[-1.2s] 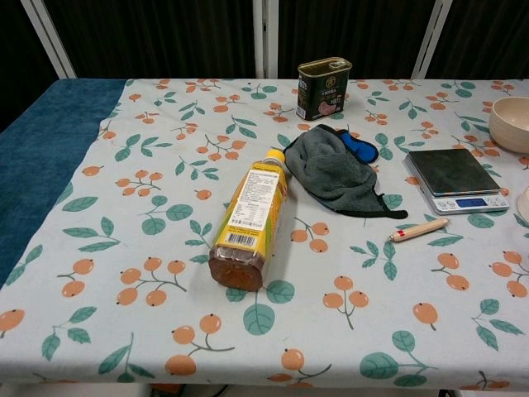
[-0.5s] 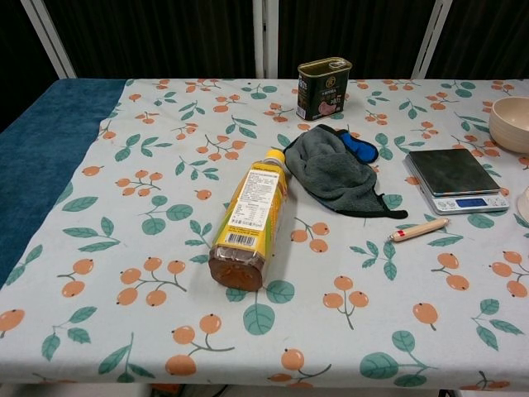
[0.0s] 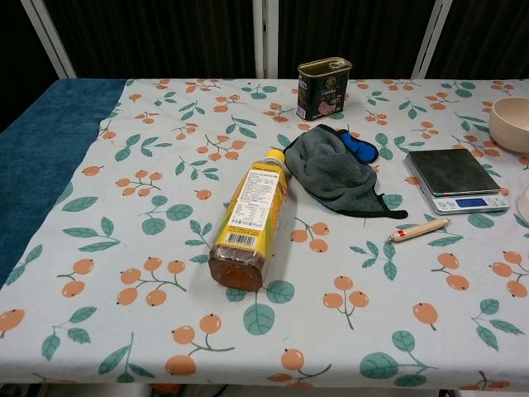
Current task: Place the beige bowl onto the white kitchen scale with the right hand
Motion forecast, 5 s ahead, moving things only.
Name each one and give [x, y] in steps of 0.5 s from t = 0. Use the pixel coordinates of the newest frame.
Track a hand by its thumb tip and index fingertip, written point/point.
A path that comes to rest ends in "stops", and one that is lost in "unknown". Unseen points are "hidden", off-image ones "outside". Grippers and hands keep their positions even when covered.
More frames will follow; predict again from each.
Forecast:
beige bowl: [527, 125] [527, 125] [527, 125] [527, 125] [527, 125] [527, 126] [520, 115] [486, 126] [472, 137] [472, 142] [471, 142]
black five-fingered robot hand: outside outside outside [525, 141]/[507, 88] [523, 147]/[504, 94] [520, 144]/[503, 99] [513, 131]/[491, 88] [484, 148]/[448, 99] [473, 162]/[432, 110] [470, 166]/[427, 106] [496, 145]/[452, 71]

